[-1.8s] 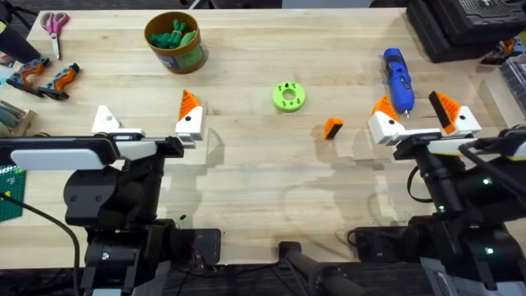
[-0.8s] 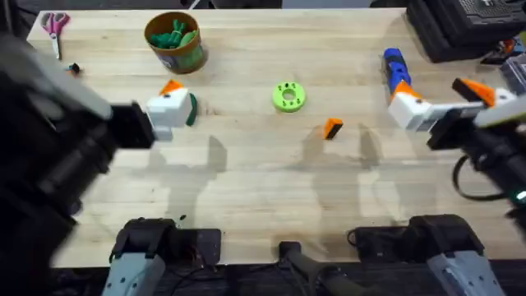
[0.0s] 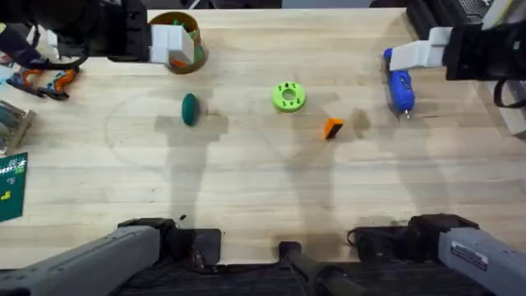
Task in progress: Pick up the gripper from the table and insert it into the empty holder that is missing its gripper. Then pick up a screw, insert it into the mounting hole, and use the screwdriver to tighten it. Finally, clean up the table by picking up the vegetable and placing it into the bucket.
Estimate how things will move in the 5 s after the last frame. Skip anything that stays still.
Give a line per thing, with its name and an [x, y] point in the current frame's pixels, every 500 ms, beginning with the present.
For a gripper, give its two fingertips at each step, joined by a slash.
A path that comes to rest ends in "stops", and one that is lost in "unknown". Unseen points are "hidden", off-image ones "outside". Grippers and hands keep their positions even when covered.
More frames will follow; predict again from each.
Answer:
robot's left gripper: [127, 60]/[180, 59] [170, 109]/[206, 108] [197, 107]/[199, 107] [176, 100]/[211, 98] [157, 55]/[201, 40] [158, 67]/[199, 55] [173, 100]/[212, 100] [204, 103]/[240, 120] [229, 114]/[259, 147] stops
robot's right gripper: [398, 63]/[448, 63] [397, 71]/[446, 71] [397, 71]/[446, 71] [397, 71]/[446, 71] [397, 71]/[446, 71] [397, 71]/[446, 71] [397, 71]/[446, 71] [397, 71]/[446, 71] [397, 71]/[446, 71] [397, 71]/[446, 71] [393, 69]/[441, 71]

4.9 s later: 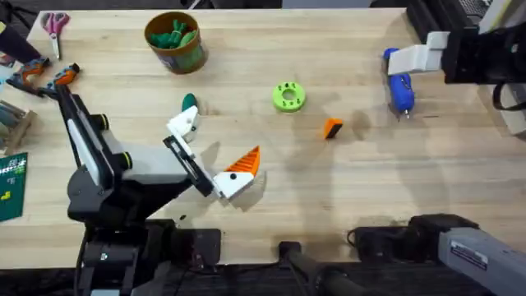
orange gripper fingertip with black pad: [333, 128] [333, 128] [333, 128] [333, 128] [333, 128] [330, 124] [321, 113] [312, 105] [300, 102] [288, 98] [268, 104]
robot's right gripper: [396, 68]/[444, 68] [342, 90]/[385, 98] [312, 115]/[354, 118] [310, 125]/[350, 127] [313, 120]/[352, 123] [311, 123]/[348, 126] [331, 125]/[331, 125] [307, 89]/[307, 89] [311, 70]/[311, 70] [299, 89]/[299, 89] [276, 104]/[276, 104]

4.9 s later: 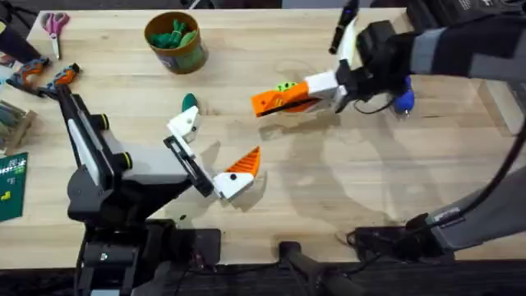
orange gripper fingertip with black pad: [272, 102] [251, 113] [230, 124] [221, 130] [222, 134] [221, 134] [220, 132] [220, 130] [215, 128] [211, 127] [208, 126]
robot's left gripper: [230, 115]/[260, 148] [233, 118]/[262, 152] [237, 120]/[264, 157] [240, 124]/[266, 162] [240, 124]/[266, 162] [240, 124]/[266, 162] [240, 124]/[266, 162] [240, 124]/[266, 162] [240, 123]/[266, 161] stops
robot's right gripper: [284, 102]/[284, 102] [251, 108]/[251, 108] [242, 119]/[242, 119] [237, 127]/[237, 127] [238, 130]/[238, 130] [237, 129]/[237, 129] [236, 127]/[236, 127] [235, 126]/[235, 126] [229, 125]/[229, 125] [224, 124]/[224, 124] [217, 120]/[217, 120]

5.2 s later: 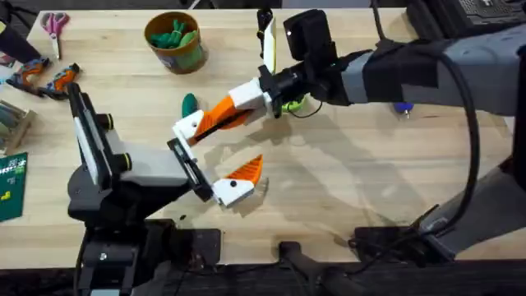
robot's right gripper: [217, 120]/[217, 120] [214, 119]/[214, 119] [214, 119]/[214, 119] [211, 116]/[217, 122] [226, 92]/[234, 106] [262, 66]/[270, 77] [282, 54]/[306, 51] [288, 78]/[317, 64] [285, 86]/[316, 72] [277, 78]/[309, 67] [268, 88]/[296, 78]

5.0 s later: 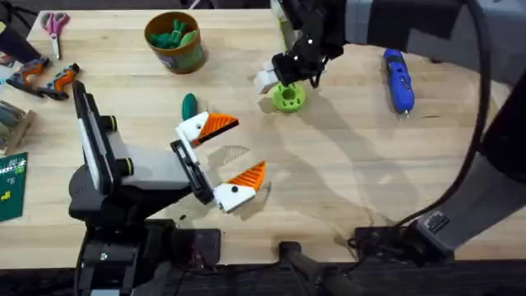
small black screw: [287, 86] hidden hidden hidden hidden hidden hidden hidden hidden [280, 71] hidden
robot's right gripper: [268, 88]/[296, 78] [272, 88]/[292, 81] [279, 88]/[290, 83] [288, 83]/[288, 83] [288, 83]/[288, 83] [288, 83]/[288, 83] [288, 83]/[288, 83] [285, 85]/[285, 85] [286, 84]/[286, 84] [282, 66]/[282, 66] [274, 44]/[274, 44]

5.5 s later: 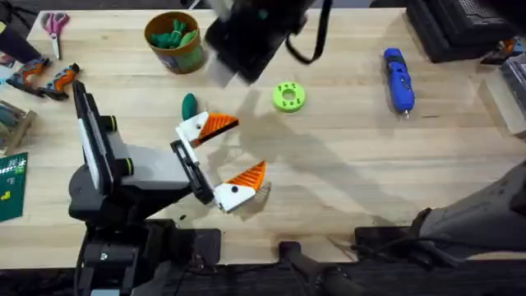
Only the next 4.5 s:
robot's right gripper: [223, 75]/[223, 75] [194, 99]/[194, 99] [188, 106]/[188, 106] [191, 112]/[191, 112] [192, 117]/[192, 117] stops

